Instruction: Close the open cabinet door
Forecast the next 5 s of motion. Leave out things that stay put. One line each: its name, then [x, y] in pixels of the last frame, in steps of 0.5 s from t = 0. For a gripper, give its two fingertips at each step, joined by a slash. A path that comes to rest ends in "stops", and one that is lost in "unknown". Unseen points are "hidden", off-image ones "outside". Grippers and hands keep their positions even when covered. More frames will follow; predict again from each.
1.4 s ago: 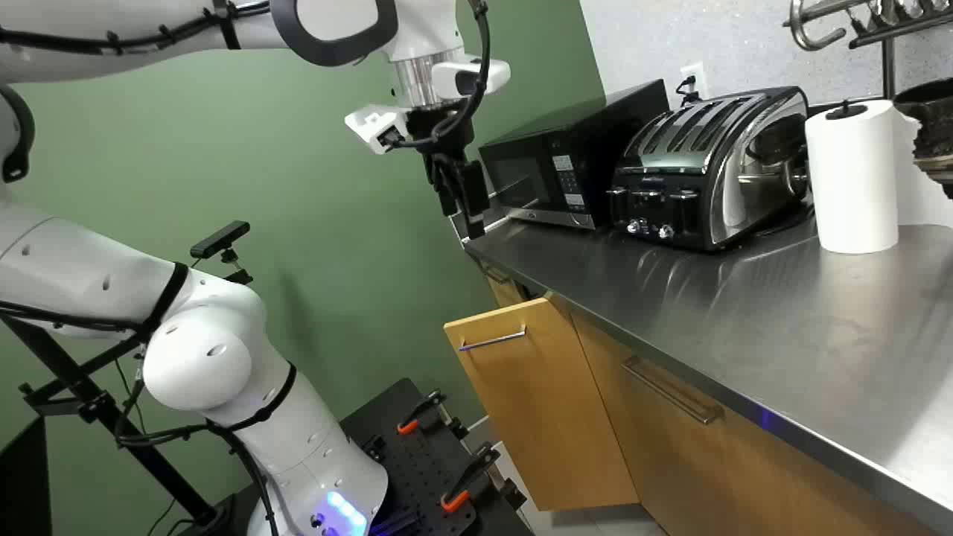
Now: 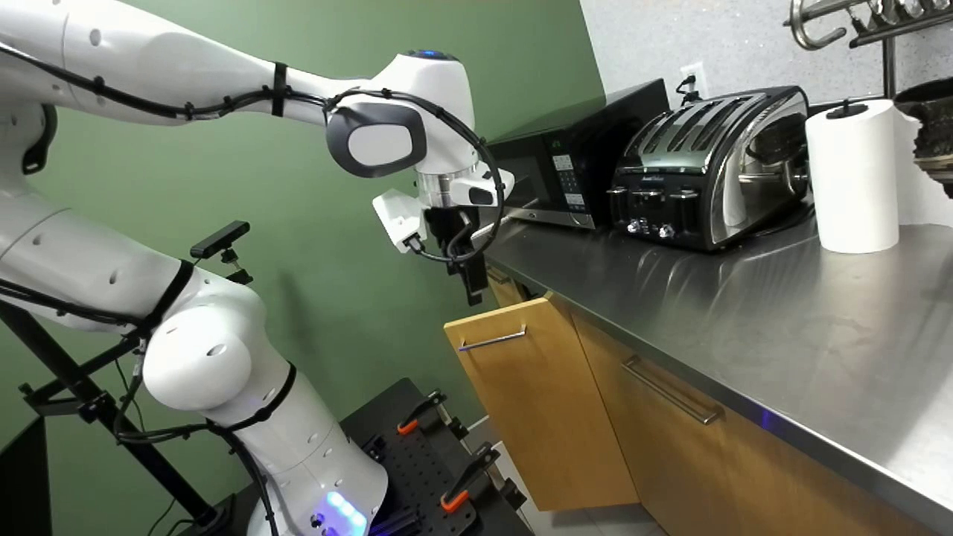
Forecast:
wooden cabinet door with metal handle: [542, 408] [542, 408] [542, 408] [542, 408] [542, 408] [542, 408] [543, 406] [547, 399] [553, 388] [555, 385] [556, 381]
gripper: [476, 302]/[455, 274] [473, 316]/[464, 287] [475, 330]/[475, 320] [465, 338]/[465, 338] [469, 340]/[469, 339] [472, 336]/[472, 335] [473, 336]/[473, 335] [481, 321]/[481, 321] [492, 304]/[492, 303] [498, 297]/[499, 297] [501, 295]/[501, 294]

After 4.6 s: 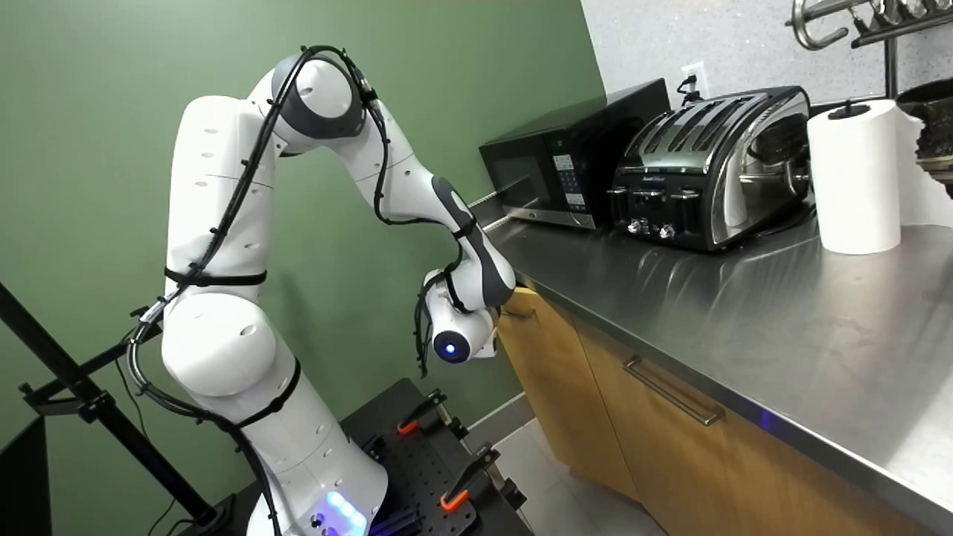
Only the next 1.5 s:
gripper: [498, 297]/[498, 297] [504, 291]/[504, 291] [510, 280]/[510, 280] [485, 271]/[485, 271]

